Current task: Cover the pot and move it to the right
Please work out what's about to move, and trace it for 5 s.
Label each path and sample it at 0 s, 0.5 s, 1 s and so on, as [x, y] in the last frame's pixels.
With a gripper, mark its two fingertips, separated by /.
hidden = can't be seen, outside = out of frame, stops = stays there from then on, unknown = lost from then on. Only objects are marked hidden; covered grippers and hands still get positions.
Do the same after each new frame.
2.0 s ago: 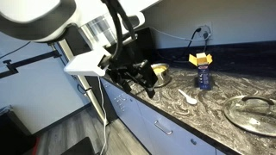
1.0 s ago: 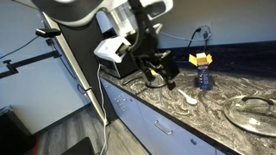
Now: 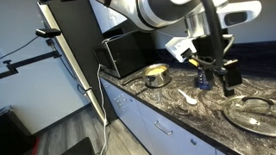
glass lid with black handle: [257, 115] [257, 115] [257, 115] [257, 115] [257, 115] [258, 116] [255, 113] [245, 103] [200, 84] [152, 74] [135, 74]
gripper: [230, 94]/[211, 80] [237, 102]/[229, 85] [242, 100]/[245, 82] [260, 106]/[264, 86] [253, 111]/[256, 95] [254, 108]/[255, 104] [260, 105]/[260, 103] [245, 91]/[243, 89] [196, 75]/[194, 74] [150, 68]/[148, 67] [133, 68]/[132, 68]

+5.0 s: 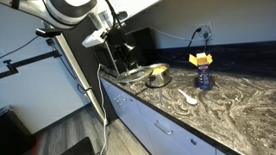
glass lid with black handle: [135, 74] [136, 73] [142, 71] [149, 68] [155, 66] [156, 68] stops
gripper: [133, 68]/[132, 68] [134, 68]/[133, 68] [137, 55]/[136, 55] [149, 56]/[148, 56] [153, 62]/[152, 62] [154, 64]/[153, 64] [154, 65]/[153, 65] [154, 66]/[152, 66] [156, 61]/[148, 62] [152, 53]/[140, 55] [141, 67]/[130, 66]

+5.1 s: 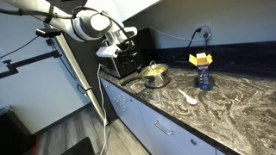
glass lid with black handle: [155, 70] [155, 70] [155, 70] [155, 70] [155, 70] [155, 70] [155, 70] [156, 69] [158, 67] [159, 67] [161, 67]
steel saucepan with black handle: [154, 77] [154, 77] [154, 77] [154, 77] [154, 77] [154, 77] [154, 77] [155, 77] [157, 75] [159, 75] [160, 75]
gripper: [140, 71]/[128, 70] [137, 76]/[126, 73] [135, 77]/[126, 76] [135, 80]/[127, 77] [139, 82]/[132, 79] [140, 82]/[135, 80] [139, 83]/[138, 82] [140, 81]/[139, 80] [142, 78]/[141, 77] [143, 77]/[142, 76] [145, 76]/[144, 76]

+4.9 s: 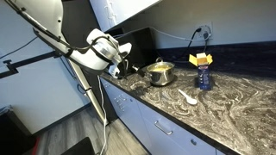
glass lid with black handle: [160, 67] [162, 67] [163, 68] [163, 69] [165, 69] [175, 71] [191, 75] [211, 72] [231, 68] [241, 71] [249, 89]
steel saucepan with black handle: [160, 75] [161, 75] [163, 76] [163, 78] [164, 80] [175, 82] [190, 88] [209, 87] [229, 85] [238, 88] [245, 105]
gripper: [144, 75]/[143, 75] [146, 76]/[145, 76] [145, 77]/[145, 77] [143, 79]/[142, 79] [141, 80]/[141, 79] [147, 81]/[147, 80] [157, 84]/[157, 83] [167, 86]/[167, 85] [182, 81]/[181, 79] [193, 82]/[192, 81] [196, 94]/[196, 93]

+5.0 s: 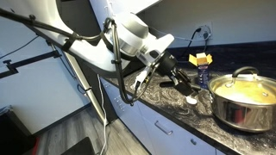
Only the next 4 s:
glass lid with black handle: [249, 89] [265, 103] [271, 103] [274, 99] stops
steel saucepan with black handle: [245, 105] [259, 118] [265, 118] [267, 113] [268, 111] stops
gripper: [196, 94]/[196, 93] [210, 105]/[210, 103] [217, 103]/[217, 101] [225, 99]/[225, 97] [231, 96]/[231, 89] [227, 90]/[224, 78] [220, 77]/[207, 71] [192, 64]/[174, 62] [181, 65]/[162, 62]

